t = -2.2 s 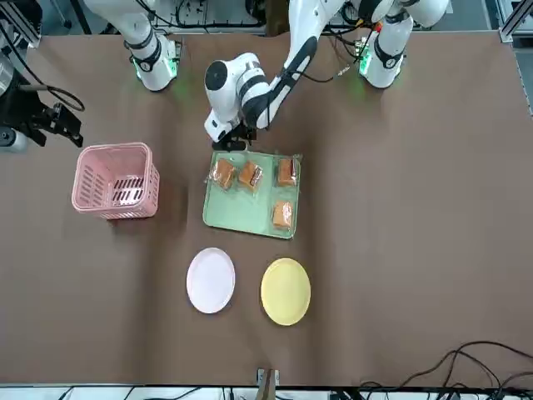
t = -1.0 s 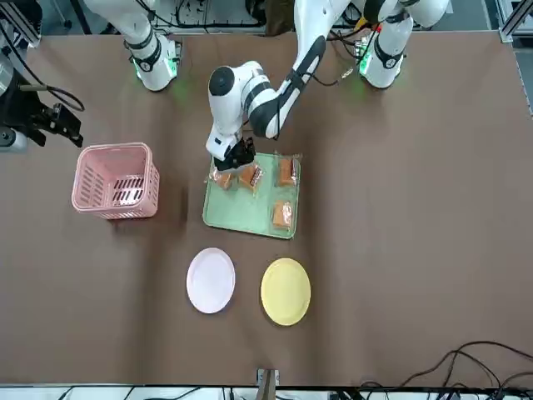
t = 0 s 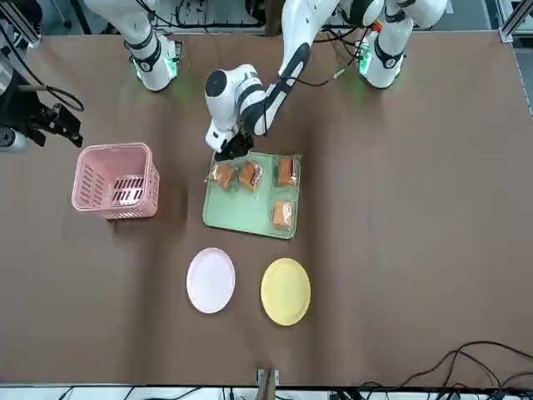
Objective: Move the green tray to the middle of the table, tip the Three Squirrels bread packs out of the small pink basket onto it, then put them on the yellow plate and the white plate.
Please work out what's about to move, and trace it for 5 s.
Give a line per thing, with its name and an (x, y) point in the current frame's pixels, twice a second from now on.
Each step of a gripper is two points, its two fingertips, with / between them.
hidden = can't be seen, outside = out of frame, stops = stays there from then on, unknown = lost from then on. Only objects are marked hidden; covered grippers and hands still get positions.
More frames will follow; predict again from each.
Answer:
wrapped bread pack: (223, 175) (222, 179) (219, 193) (218, 195) stops
wrapped bread pack: (251, 175) (252, 177) (257, 193) (258, 196) (259, 198) (260, 200) (260, 200) (260, 201) (254, 190) (243, 173) (235, 159)
right gripper: (233, 158)/(244, 155) (233, 162)/(244, 158) (237, 179)/(248, 175) (240, 182)/(252, 177) (242, 184)/(256, 178) (244, 187)/(260, 180) (247, 193)/(264, 187) (251, 200)/(269, 194) (247, 191)/(264, 186) (238, 173)/(253, 169) (231, 160)/(246, 156)

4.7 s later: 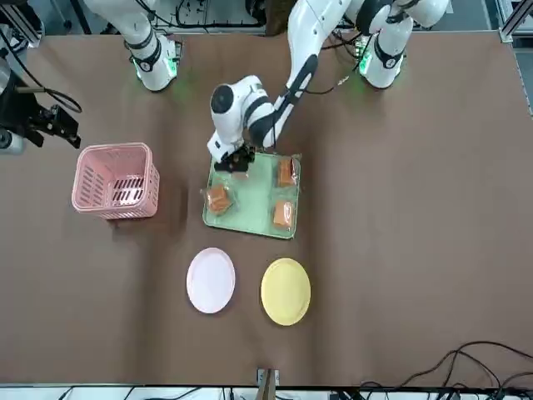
wrapped bread pack: (239, 166) (232, 155) (227, 162) stops
left gripper: (79, 148)/(78, 140) (79, 148)/(78, 140) (79, 148)/(78, 140) (79, 148)/(78, 140) (79, 148)/(78, 140) (79, 148)/(78, 140) (108, 158)/(108, 149) (145, 170)/(145, 160) (182, 180)/(184, 168) (209, 183)/(211, 170) (220, 189)/(224, 175)
right gripper: (234, 166)/(249, 162) (228, 156)/(244, 152) (222, 161)/(238, 157) (220, 162)/(239, 157) (237, 176)/(260, 172) (279, 206)/(303, 204) (331, 203)/(349, 198) (386, 192)/(395, 183) (370, 192)/(381, 184) (315, 211)/(333, 206) (281, 220)/(303, 216)

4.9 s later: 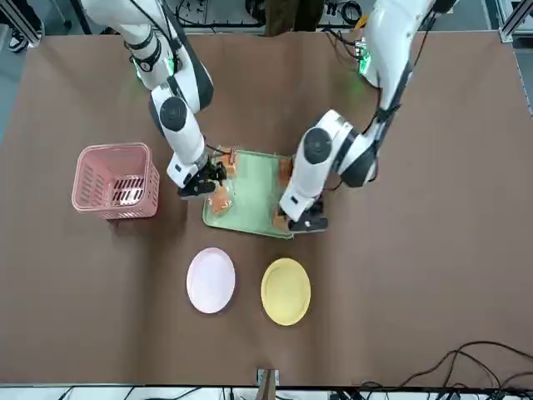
wrapped bread pack: (218, 198) (218, 198) (218, 198) (219, 200) (220, 202) (220, 203) (221, 207) (215, 236) (207, 271) (207, 277) (208, 278)
wrapped bread pack: (283, 214) hidden hidden hidden hidden (296, 255) (294, 278) (291, 287) (289, 292) (287, 294) (285, 298)
left gripper: (220, 188)/(223, 174) (222, 194)/(225, 178) (226, 199)/(229, 183) (225, 202)/(229, 187) (222, 204)/(231, 193) (222, 205)/(231, 195) (223, 208)/(231, 198) (218, 239)/(225, 228) (211, 275)/(216, 264) (212, 283)/(217, 272) (213, 285)/(221, 269)
right gripper: (282, 220)/(304, 217) (275, 218)/(298, 216) (270, 216)/(293, 214) (271, 216)/(291, 214) (274, 220)/(290, 219) (280, 246)/(297, 248) (281, 274)/(298, 275) (279, 283)/(296, 284) (277, 289)/(294, 288) (276, 292)/(294, 291) (271, 295)/(297, 294)

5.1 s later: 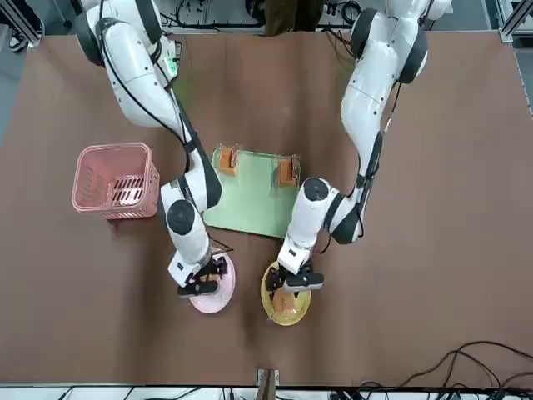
wrapped bread pack: (228, 160) (228, 160) (228, 160) (228, 161) (228, 161) (228, 162) (228, 163) (229, 164) (222, 185) (210, 221) (204, 264)
left gripper: (213, 286)/(222, 268) (213, 268)/(224, 252) (217, 206)/(227, 193) (222, 192)/(232, 179) (226, 178)/(237, 166) (229, 167)/(241, 155) (229, 167)/(240, 155) (230, 166)/(238, 156) (225, 186)/(231, 177) (216, 218)/(222, 208) (210, 263)/(216, 253)
right gripper: (271, 295)/(297, 294) (279, 277)/(305, 275) (277, 183)/(301, 183) (274, 181)/(299, 181) (272, 178)/(297, 178) (271, 177)/(296, 177) (276, 180)/(300, 180) (277, 178)/(296, 178) (278, 181)/(294, 181) (279, 185)/(295, 185) (285, 222)/(301, 224)

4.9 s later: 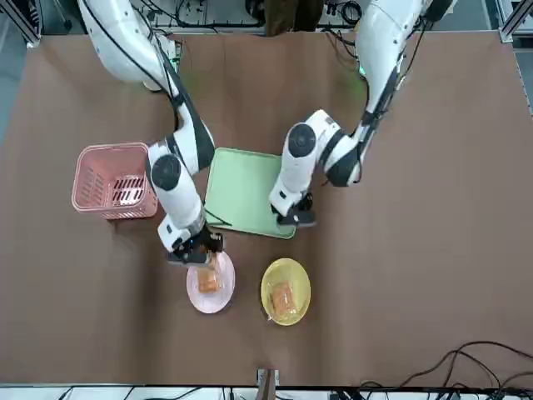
wrapped bread pack: (205, 260) (201, 282) stops
wrapped bread pack: hidden (301, 266) (298, 283) (294, 287) (290, 288) (287, 292) (287, 294) (288, 298) (287, 301) stops
left gripper: (212, 258)/(217, 248) (203, 282)/(208, 271) (206, 283)/(211, 273) (206, 283)/(211, 273) (204, 285)/(215, 272) (204, 287)/(216, 272) (201, 284)/(213, 270) (191, 277)/(202, 265) (151, 257)/(159, 249) (86, 190)/(88, 180) (92, 154)/(92, 144)
right gripper: (283, 212)/(300, 213) (291, 260)/(306, 265) (287, 281)/(301, 280) (283, 287)/(298, 284) (280, 288)/(295, 286) (278, 290)/(293, 288) (279, 291)/(293, 290) (281, 292)/(294, 292) (286, 296)/(297, 297) (295, 294)/(303, 298) (297, 292)/(305, 297)

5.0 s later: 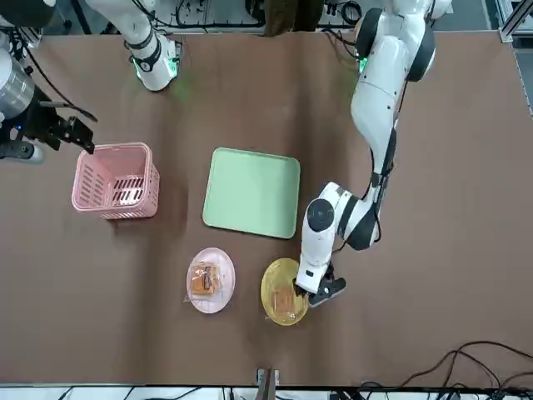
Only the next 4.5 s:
left gripper: (92, 154)/(92, 144) (85, 150)/(85, 141) stops
right gripper: (297, 292)/(305, 297) (292, 291)/(301, 295) (287, 291)/(296, 294) (284, 291)/(294, 294) (283, 291)/(293, 295) (281, 293)/(292, 295) (279, 295)/(292, 296) (278, 296)/(292, 296) stops

